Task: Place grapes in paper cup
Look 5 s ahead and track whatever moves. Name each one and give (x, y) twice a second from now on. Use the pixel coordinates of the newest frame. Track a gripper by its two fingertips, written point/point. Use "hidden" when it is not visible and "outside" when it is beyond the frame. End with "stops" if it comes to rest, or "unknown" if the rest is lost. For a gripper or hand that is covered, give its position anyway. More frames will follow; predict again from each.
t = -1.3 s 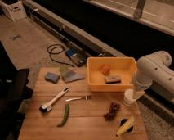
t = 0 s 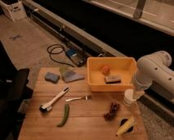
robot's right gripper: (135, 100)/(131, 83) (135, 100)/(131, 83) (135, 100)/(131, 83) (133, 101)/(126, 85) (126, 111)/(117, 95) (125, 114)/(115, 98) (121, 115)/(110, 100) (120, 117)/(110, 103) (120, 118)/(109, 105) (117, 116)/(112, 110) (116, 113)/(116, 112)

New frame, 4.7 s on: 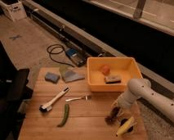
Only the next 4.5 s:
bunch of dark red grapes: (113, 115) (116, 107) (121, 96) (128, 84) (132, 82) (132, 86) (132, 90) (132, 92) (130, 94) (129, 95)
robot's right gripper: (116, 114)/(114, 112) (117, 110)/(116, 109) (119, 99)/(118, 98) (129, 84)/(129, 83) (132, 83)/(132, 81) (133, 87)/(132, 86) (133, 90)/(132, 89) (135, 97)/(131, 87) (133, 101)/(126, 84) (134, 101)/(127, 83)

